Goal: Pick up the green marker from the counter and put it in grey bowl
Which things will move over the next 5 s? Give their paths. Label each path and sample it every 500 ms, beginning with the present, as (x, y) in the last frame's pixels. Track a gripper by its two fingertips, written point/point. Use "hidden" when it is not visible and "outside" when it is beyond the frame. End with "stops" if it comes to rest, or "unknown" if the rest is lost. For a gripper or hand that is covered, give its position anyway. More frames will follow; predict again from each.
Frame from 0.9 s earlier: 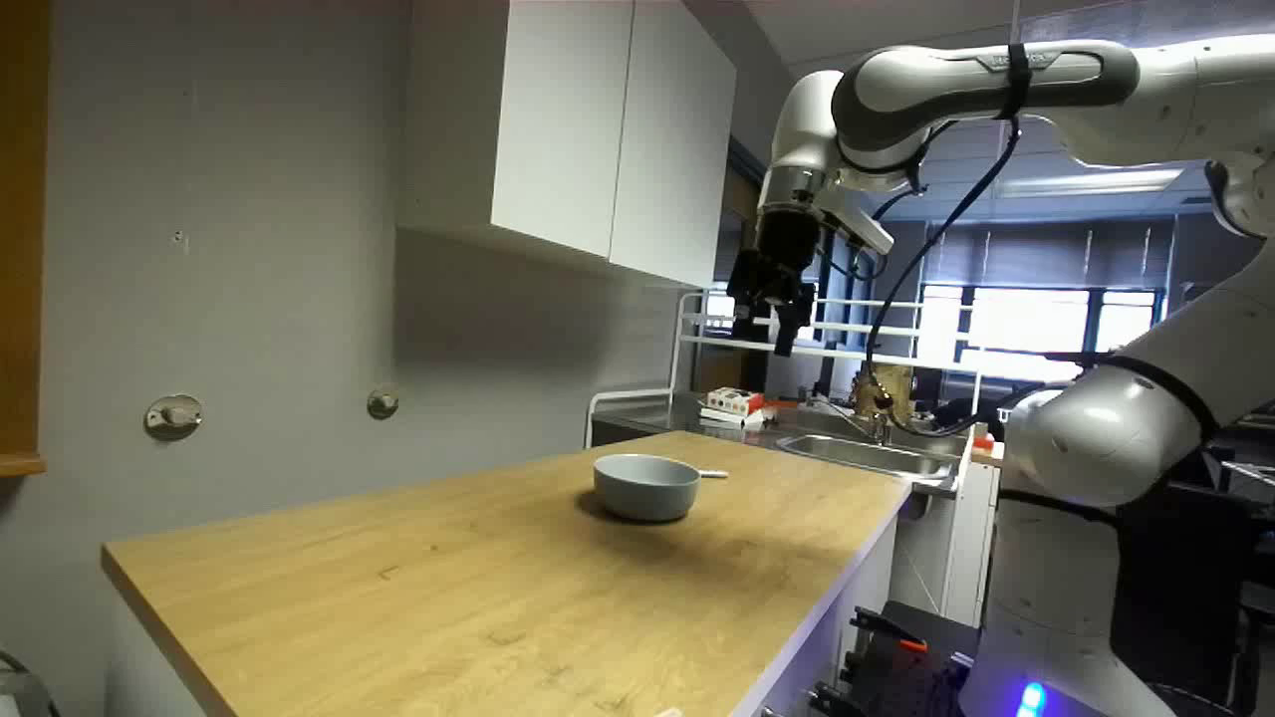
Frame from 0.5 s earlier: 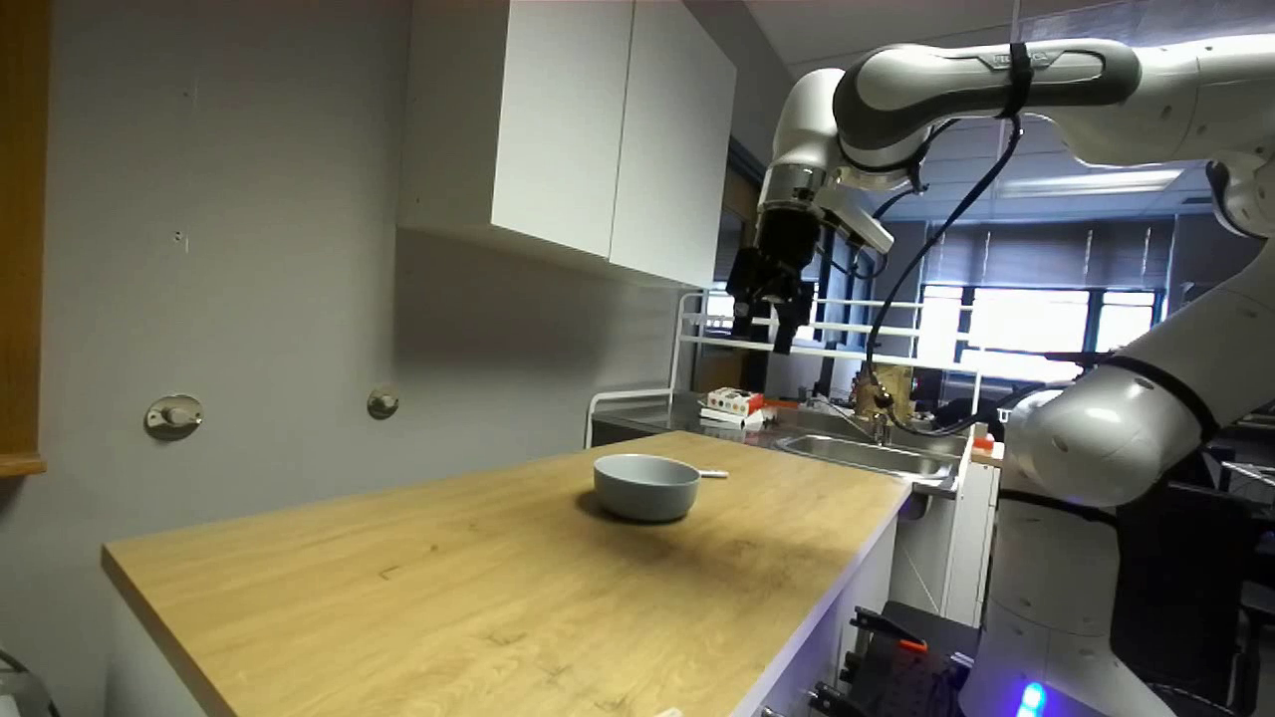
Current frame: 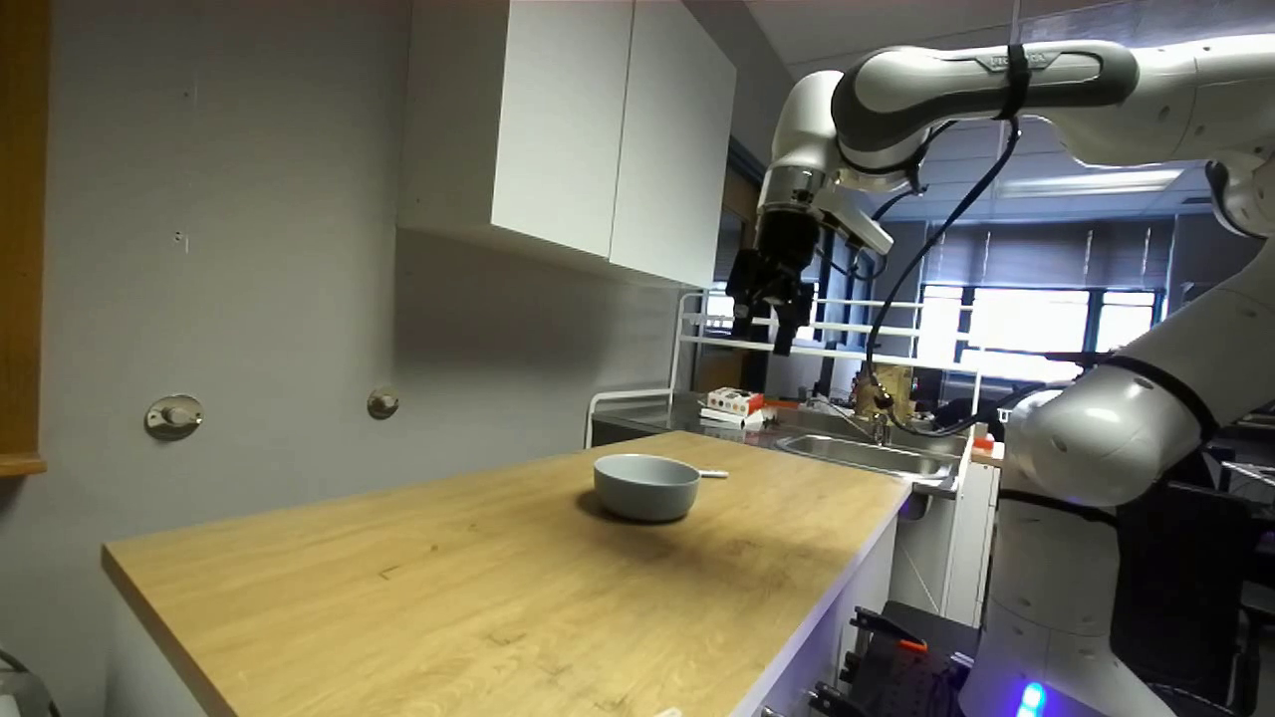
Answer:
green marker: (701, 474) (701, 474) (701, 474) (701, 474) (701, 474) (701, 474) (701, 474) (701, 476) (700, 475) (683, 443) (660, 387)
gripper: (777, 350)/(739, 334) (770, 362)/(732, 350) (768, 378)/(735, 371) (759, 392)/(739, 386) (732, 414)/(718, 411) (704, 428)/(694, 427) (701, 459)/(694, 459) (703, 476)/(699, 476) (702, 478)/(701, 478) (690, 456)/(686, 456) (672, 388)/(664, 387)

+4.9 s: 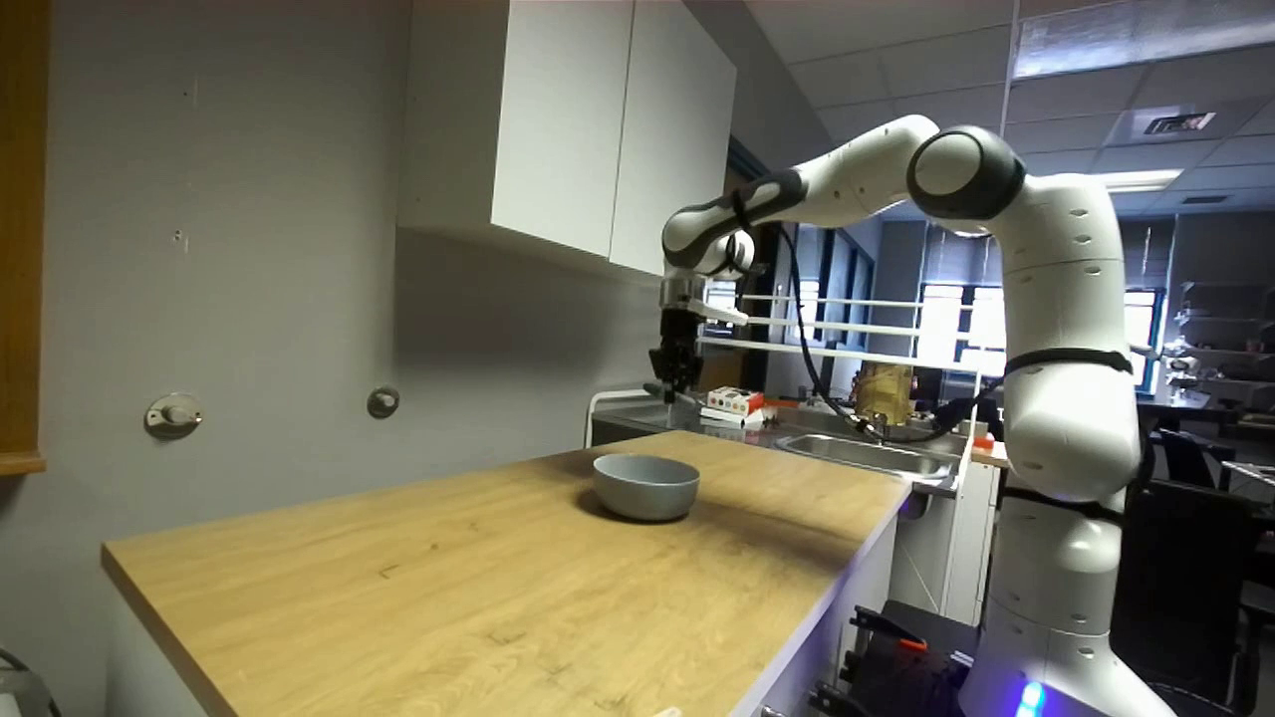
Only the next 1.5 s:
green marker: (669, 394) (635, 372) (626, 426) (645, 461)
gripper: (677, 405)/(671, 404) (638, 377)/(629, 375) (630, 429)/(620, 427) (663, 454)/(651, 453)

